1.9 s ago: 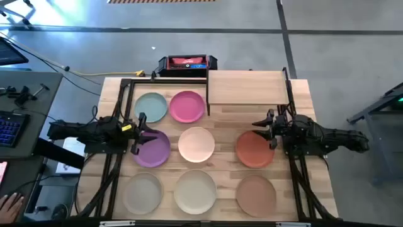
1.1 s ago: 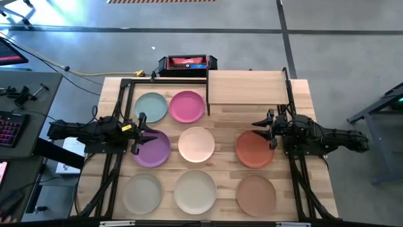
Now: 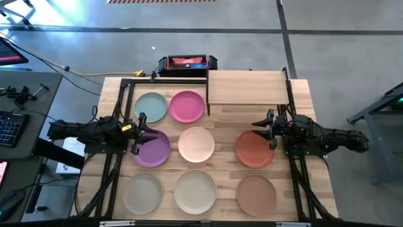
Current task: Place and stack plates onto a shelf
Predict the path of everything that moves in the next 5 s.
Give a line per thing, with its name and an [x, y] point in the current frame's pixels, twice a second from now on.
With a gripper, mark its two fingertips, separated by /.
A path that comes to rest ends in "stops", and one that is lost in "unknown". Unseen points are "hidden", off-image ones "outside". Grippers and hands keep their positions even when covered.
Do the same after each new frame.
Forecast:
robot's left gripper: [159, 134]/[158, 138] [159, 134]/[158, 138] [159, 134]/[158, 138] [159, 130]/[158, 134] [157, 123]/[157, 126] [138, 100]/[137, 102] [128, 94]/[127, 97] [130, 87]/[130, 90] [133, 84]/[134, 87] [139, 90]/[140, 93] [141, 92]/[142, 95]
robot's right gripper: [252, 131]/[251, 125] [252, 130]/[251, 125] [252, 130]/[251, 125] [252, 130]/[251, 125] [252, 131]/[251, 125] [252, 130]/[251, 125] [257, 114]/[256, 111] [276, 101]/[275, 97] [260, 103]/[260, 101] [245, 123]/[247, 121] [238, 138]/[241, 137]

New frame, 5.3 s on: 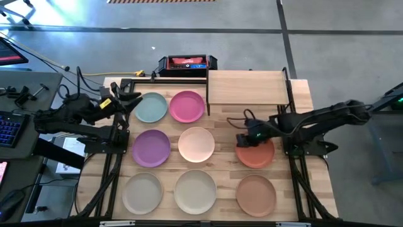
robot's right gripper: [237, 146]/[241, 146] [242, 160]/[247, 160] [242, 165]/[247, 163] [242, 164]/[246, 161] [242, 163]/[245, 160] [240, 164]/[243, 160] [240, 164]/[244, 160] [242, 162]/[243, 161] [243, 160]/[243, 160] [242, 159]/[242, 159] [240, 159]/[240, 159]

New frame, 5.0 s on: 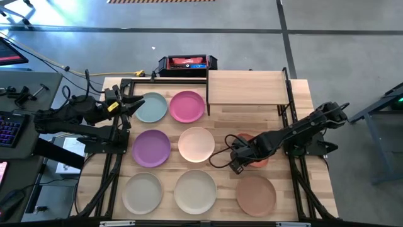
terracotta red plate: [251, 150] [249, 149] [249, 137] [250, 118] [252, 100] [255, 87] [258, 79] [262, 70] [262, 68] [266, 68] [271, 68]
robot's left gripper: [144, 97]/[145, 100] [144, 97]/[145, 100] [144, 97]/[145, 100] [144, 97]/[145, 100] [144, 97]/[145, 100] [144, 97]/[145, 100] [143, 95]/[145, 99] [140, 90]/[142, 93] [135, 83]/[138, 86] [134, 82]/[137, 85] [132, 80]/[135, 83]
robot's right gripper: [240, 159]/[240, 159] [238, 157]/[238, 157] [235, 155]/[235, 155] [241, 133]/[241, 133] [245, 114]/[245, 114] [248, 99]/[248, 99] [253, 87]/[253, 87] [256, 81]/[256, 81] [253, 77]/[253, 77] [255, 75]/[255, 75] [260, 77]/[260, 77]

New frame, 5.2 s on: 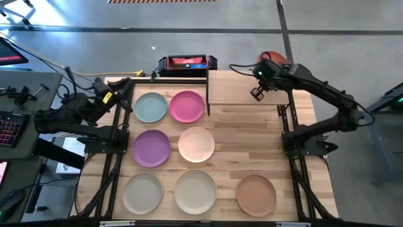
terracotta red plate: [273, 67] [268, 74] [264, 84] stops
robot's left gripper: [130, 78]/[133, 81] [128, 76]/[131, 79] [127, 76]/[130, 78] [126, 75]/[129, 78] [126, 75]/[129, 78] [126, 75]/[129, 78] [126, 75]/[129, 78] [127, 76]/[131, 78] [136, 72]/[140, 75] [153, 69]/[156, 73] [162, 64]/[165, 68]
robot's right gripper: [263, 81]/[263, 81] [261, 88]/[261, 88] [260, 97]/[260, 97] [261, 98]/[261, 98] [259, 100]/[259, 100] [259, 100]/[259, 100] [259, 101]/[261, 97] [257, 98]/[259, 94] [253, 86]/[256, 82] stops

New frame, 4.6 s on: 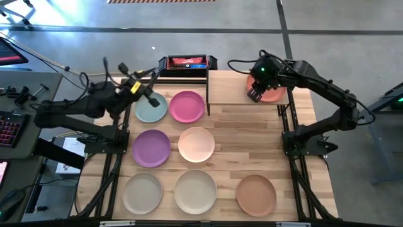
robot's left gripper: [155, 67]/[159, 71] [164, 66]/[166, 71] [174, 88]/[174, 92] [176, 108]/[176, 111] [179, 115]/[178, 118] [179, 119]/[178, 122] [180, 119]/[179, 122] [179, 120]/[178, 123] [180, 118]/[179, 121] stops

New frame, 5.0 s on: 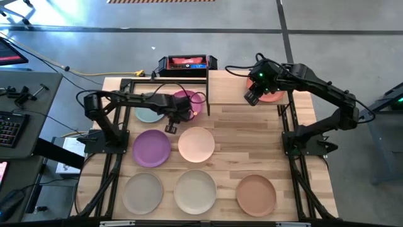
magenta plate: [185, 105] [184, 99] [183, 93] [187, 96] [192, 107] [195, 118] [194, 123] [194, 122] stops
robot's left gripper: [180, 119]/[180, 119] [176, 111]/[176, 111] [173, 106]/[173, 106] [176, 112]/[176, 113] [178, 121]/[178, 121] [178, 128]/[178, 128] [178, 132]/[178, 132] [179, 132]/[179, 132] [179, 132]/[179, 132] stops
robot's right gripper: [250, 89]/[253, 85] [249, 88]/[252, 85] [247, 88]/[251, 86] [244, 94]/[248, 93] [230, 109]/[234, 107] [218, 116]/[222, 114] [217, 116]/[221, 114] [215, 119]/[219, 117] stops

